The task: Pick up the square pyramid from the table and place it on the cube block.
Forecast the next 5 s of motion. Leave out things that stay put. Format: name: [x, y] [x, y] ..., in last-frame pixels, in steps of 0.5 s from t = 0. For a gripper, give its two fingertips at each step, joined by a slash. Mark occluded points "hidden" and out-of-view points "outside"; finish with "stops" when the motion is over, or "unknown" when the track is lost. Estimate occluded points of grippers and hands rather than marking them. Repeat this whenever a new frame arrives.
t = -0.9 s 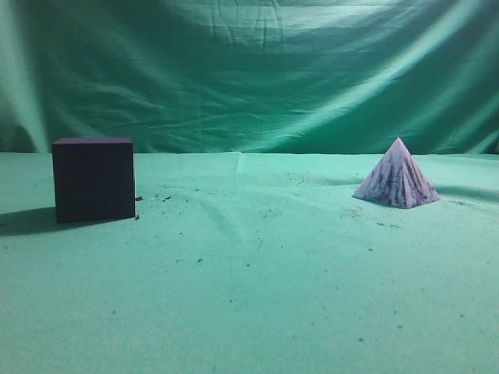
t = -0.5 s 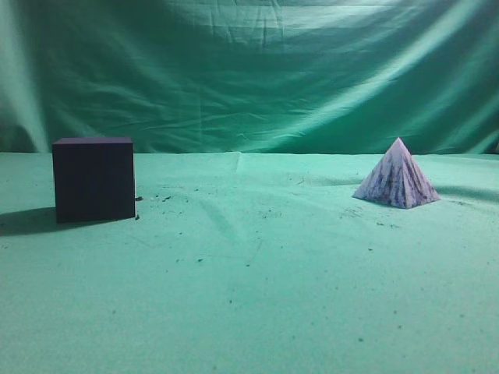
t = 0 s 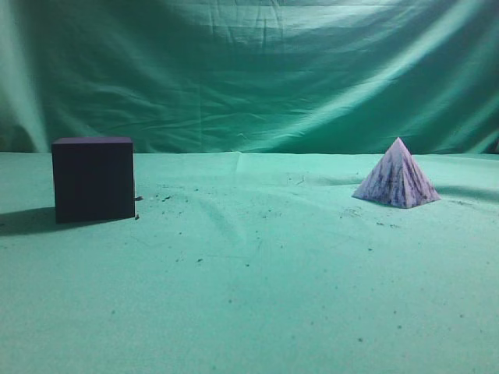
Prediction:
marbled square pyramid: [398, 180] [398, 180] [398, 180] [398, 180] [398, 180] [398, 180] [400, 179] [402, 172] [384, 113] [158, 39] [102, 99]
black two-finger gripper: outside outside outside outside [388, 96]/[466, 102] [358, 176]/[440, 170] [370, 187]/[436, 180] [381, 190]/[433, 183] [362, 131]/[415, 125] [127, 47]/[196, 51] [72, 111]/[138, 113]

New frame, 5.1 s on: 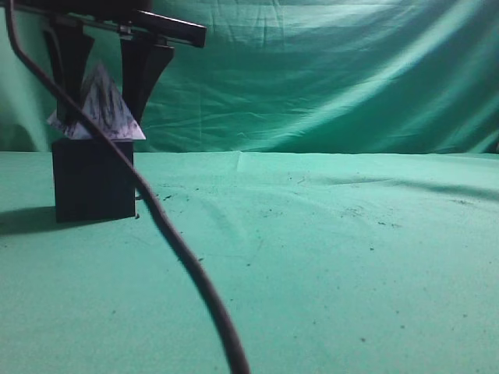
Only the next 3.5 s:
black two-finger gripper: [68, 125]/[132, 126] [26, 94]/[143, 101] outside outside outside outside outside outside

